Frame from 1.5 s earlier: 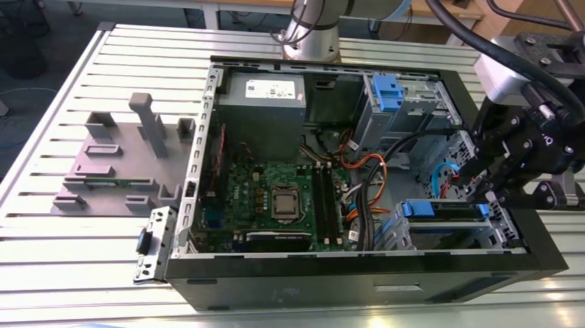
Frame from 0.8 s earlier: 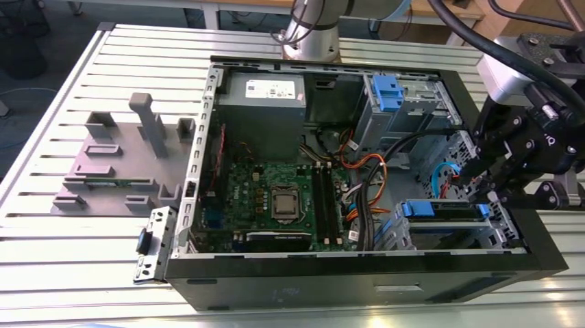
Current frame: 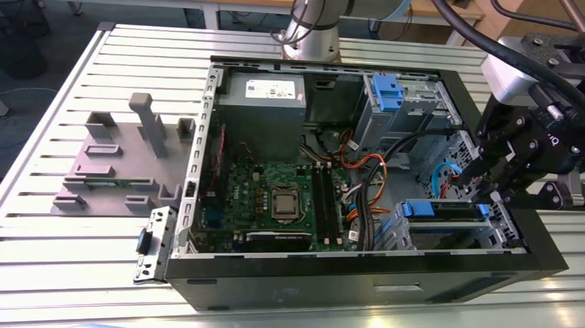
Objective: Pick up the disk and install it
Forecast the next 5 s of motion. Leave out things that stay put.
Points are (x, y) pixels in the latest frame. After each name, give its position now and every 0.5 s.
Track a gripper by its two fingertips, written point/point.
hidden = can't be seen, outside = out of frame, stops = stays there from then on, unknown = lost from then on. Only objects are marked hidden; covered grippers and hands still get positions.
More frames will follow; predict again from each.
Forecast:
black robot gripper: (458, 180)/(472, 200) (459, 180)/(473, 200) (461, 179)/(474, 200) (462, 179)/(476, 201) (464, 179)/(477, 201) (465, 179)/(478, 201) (466, 178)/(479, 201) (468, 178)/(480, 201) stops

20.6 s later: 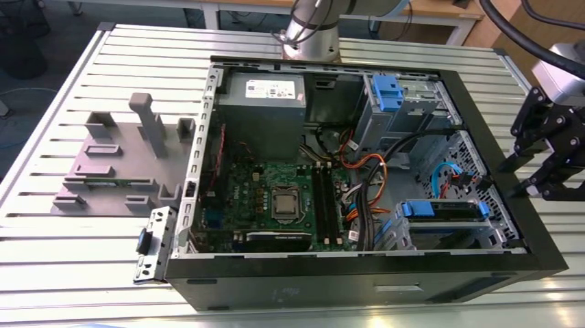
black robot gripper: (496, 171)/(507, 196) (495, 171)/(506, 196) (492, 171)/(502, 196) (487, 172)/(497, 196) (484, 172)/(493, 196) (479, 171)/(487, 194) (475, 171)/(483, 193) (473, 173)/(480, 194) (472, 174)/(479, 194) (471, 176)/(477, 191) (470, 179)/(473, 185)

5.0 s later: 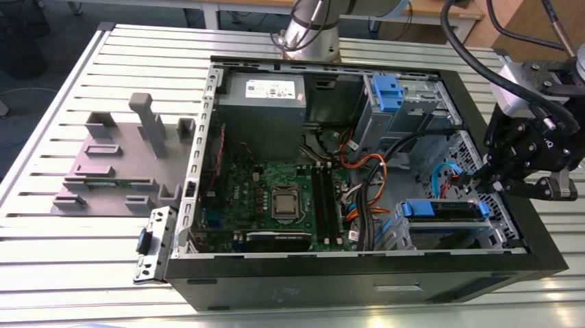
black robot gripper: (470, 179)/(473, 185) (468, 178)/(471, 184) (465, 178)/(469, 184) (463, 177)/(467, 183) (462, 179)/(466, 185) (463, 183)/(466, 190) (462, 187)/(464, 193) (461, 190)/(463, 196) (461, 192)/(463, 198) (461, 194)/(463, 200) (459, 196)/(461, 202)

